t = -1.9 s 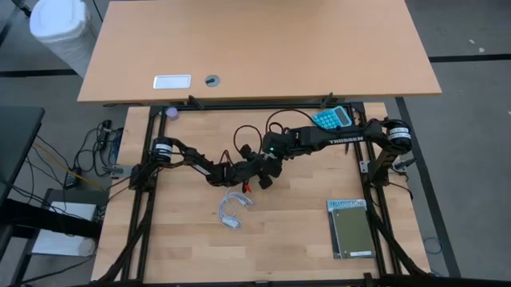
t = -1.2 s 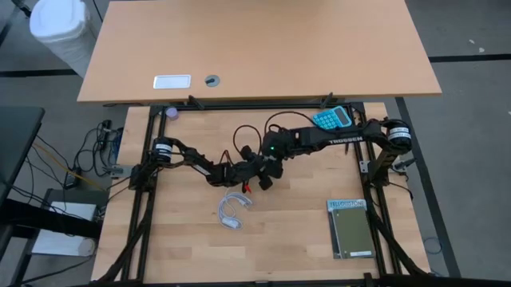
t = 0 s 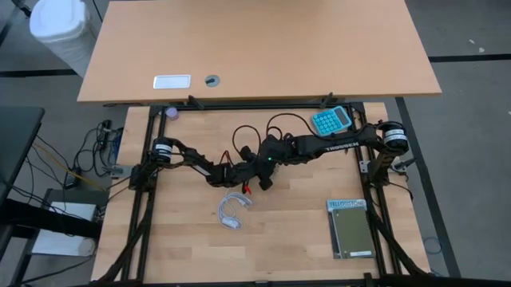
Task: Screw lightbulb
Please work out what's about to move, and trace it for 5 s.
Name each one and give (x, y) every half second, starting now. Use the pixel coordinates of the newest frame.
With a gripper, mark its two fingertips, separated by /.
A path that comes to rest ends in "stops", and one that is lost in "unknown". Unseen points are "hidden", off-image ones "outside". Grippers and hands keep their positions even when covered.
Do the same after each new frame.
white light bulb: hidden hidden (262, 143) (255, 135) (251, 127) (253, 125) (255, 122) (250, 124) (245, 125) (249, 125) (253, 123)
round metal lamp socket base: (270, 168) (270, 169) hidden (270, 169) (271, 172) (273, 176) (275, 180) (271, 174) stops
robot's left gripper: (269, 155)/(274, 163) (269, 155)/(274, 163) (269, 156)/(275, 163) (270, 156)/(275, 163) (275, 171)/(278, 181) (280, 168)/(285, 185) (271, 166)/(276, 184) (253, 138)/(262, 156) (239, 132)/(250, 148) (233, 143)/(242, 155) (230, 147)/(238, 159)
robot's right gripper: (264, 161)/(272, 152) (263, 163)/(272, 151) (264, 168)/(273, 153) (270, 170)/(278, 155) (283, 166)/(290, 151) (284, 171)/(293, 158) (285, 169)/(293, 155) (283, 168)/(292, 154) (275, 153)/(285, 140) (258, 128)/(267, 116) (250, 117)/(260, 107)

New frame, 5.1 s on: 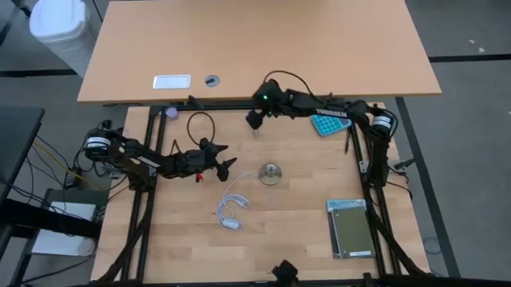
white light bulb: (254, 123) (257, 122) (252, 123) (247, 124) (244, 125) (242, 127) (241, 127) hidden hidden (243, 118) (243, 118)
robot's right gripper: (250, 114)/(260, 103) (254, 122)/(266, 114) (252, 129)/(263, 122) (247, 135)/(257, 125) (244, 131)/(254, 122) (243, 131)/(252, 121) (247, 136)/(256, 126) (250, 135)/(255, 127) (251, 132)/(254, 128) (251, 134)/(253, 131) (244, 148)/(252, 138)

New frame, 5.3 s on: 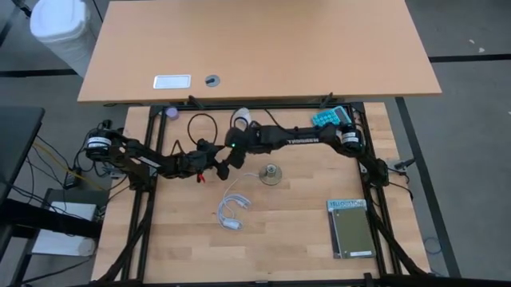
white light bulb: (243, 118) hidden hidden hidden (237, 123) (233, 129) (231, 134) (231, 138) (232, 136) (232, 133) hidden
robot's left gripper: (226, 147)/(235, 157) (225, 146)/(234, 157) (226, 146)/(235, 156) (226, 146)/(235, 156) (226, 146)/(235, 156) (215, 142)/(226, 152) (212, 142)/(223, 152) (221, 145)/(227, 160) (228, 128)/(233, 144) (233, 125)/(235, 139) (228, 131)/(228, 144)
robot's right gripper: (236, 147)/(242, 137) (242, 131)/(250, 123) (244, 127)/(251, 120) (243, 125)/(250, 118) (242, 128)/(248, 121) (241, 132)/(243, 126) (253, 142)/(255, 135) (252, 173)/(251, 163) (269, 172)/(270, 163) stops

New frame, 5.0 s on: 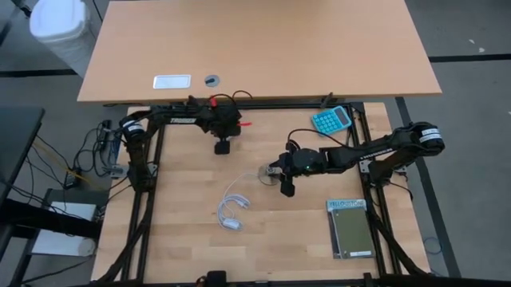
robot's left gripper: (228, 131)/(228, 144) (231, 134)/(230, 146) (254, 133)/(253, 147) (265, 154)/(263, 169) (267, 163)/(265, 179) (269, 165)/(267, 180) (269, 160)/(267, 175) (268, 160)/(266, 174) (268, 159)/(266, 173) (271, 157)/(270, 172) (268, 160)/(266, 174)
robot's right gripper: (268, 175)/(269, 167) (270, 172)/(271, 164) (278, 166)/(281, 158) (283, 174)/(286, 166) (285, 171)/(288, 164) (285, 167)/(288, 161) (280, 166)/(283, 159) (273, 160)/(277, 154) (272, 161)/(277, 156) stops

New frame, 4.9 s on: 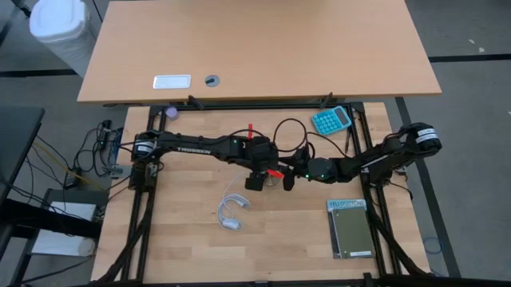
robot's right gripper: (273, 164)/(277, 159) (277, 166)/(281, 160) (279, 165)/(282, 159) (279, 165)/(283, 159) (279, 167)/(283, 161) (279, 167)/(283, 161) (283, 173)/(287, 167) (275, 179)/(278, 173) (268, 181)/(271, 174) stops

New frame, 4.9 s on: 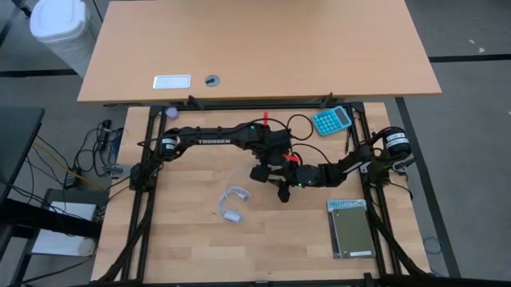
robot's left gripper: (273, 156)/(269, 169) (273, 147)/(268, 162) (278, 145)/(273, 161) (283, 136)/(280, 154) (274, 138)/(272, 158) (244, 142)/(249, 159) (247, 149)/(252, 163) (258, 150)/(263, 164) (266, 151)/(270, 165) (268, 152)/(272, 163) (271, 161)/(273, 170)
robot's right gripper: (267, 180)/(270, 173) (267, 179)/(269, 173) (267, 180)/(269, 173) (273, 176)/(276, 170) (285, 166)/(288, 159) (283, 164)/(286, 156) (274, 152)/(276, 143) (272, 150)/(276, 137) (273, 152)/(276, 139) (273, 155)/(276, 142) (270, 161)/(272, 148)

